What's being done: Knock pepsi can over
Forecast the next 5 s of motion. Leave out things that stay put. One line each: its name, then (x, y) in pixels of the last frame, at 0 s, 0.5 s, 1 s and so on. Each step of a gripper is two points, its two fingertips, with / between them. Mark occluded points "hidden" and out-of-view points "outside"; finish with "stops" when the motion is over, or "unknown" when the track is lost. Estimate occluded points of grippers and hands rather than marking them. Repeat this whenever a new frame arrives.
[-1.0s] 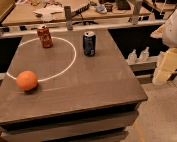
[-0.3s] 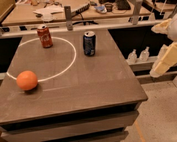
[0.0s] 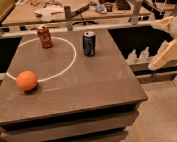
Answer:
blue pepsi can: (89, 44) (89, 44) (89, 44) (89, 44) (89, 44) (89, 44) (89, 44) (89, 43) (89, 42) (88, 38) (86, 33)
robot gripper with yellow fingers: (150, 67)/(151, 24) (135, 62)/(140, 24) (125, 60)/(132, 26) (118, 59)/(127, 30) (111, 58)/(121, 33) (101, 57)/(110, 34) (93, 55)/(102, 34) (87, 52)/(94, 35) (83, 46)/(88, 36) (84, 44)/(86, 31) (85, 41)/(83, 26)

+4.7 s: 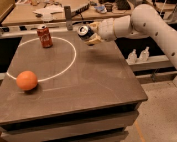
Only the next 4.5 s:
blue pepsi can: (87, 35) (86, 32) (85, 32) (82, 39) (81, 48) (82, 55) (84, 58) (86, 60) (86, 62) (85, 63)
robot gripper with yellow fingers: (85, 42)/(84, 28) (85, 40)/(83, 25) (86, 42)/(81, 26) (85, 48)/(76, 35) (86, 56)/(74, 45) (89, 62)/(74, 54) (91, 63)/(76, 57) (100, 63)/(71, 55) (103, 58)/(70, 38) (106, 49)/(75, 12)

